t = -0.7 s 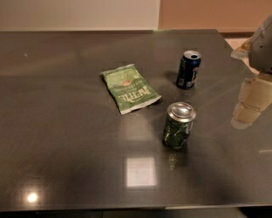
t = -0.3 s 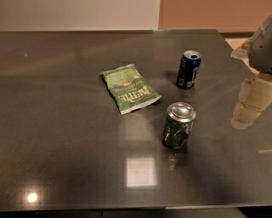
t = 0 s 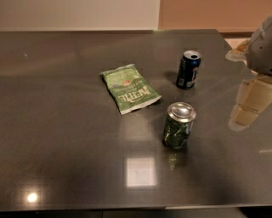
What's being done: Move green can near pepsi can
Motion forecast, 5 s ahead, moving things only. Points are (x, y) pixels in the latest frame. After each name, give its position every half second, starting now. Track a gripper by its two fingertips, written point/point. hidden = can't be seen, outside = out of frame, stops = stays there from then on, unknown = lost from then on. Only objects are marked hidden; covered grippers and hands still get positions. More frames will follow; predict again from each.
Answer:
green soda can: (178, 125) (178, 125) (178, 125) (178, 125) (178, 125) (178, 126) (180, 124) (191, 114) (204, 96) (210, 81) (204, 83)
robot gripper: (227, 57)/(235, 127) (209, 66)/(219, 138) (196, 77)/(205, 147) (187, 86)/(194, 153) (182, 91)/(187, 152) (177, 101)/(180, 143) (177, 104)/(178, 133) (190, 94)/(189, 122) (205, 78)/(200, 101) (213, 65)/(207, 84) (208, 67)/(201, 85)

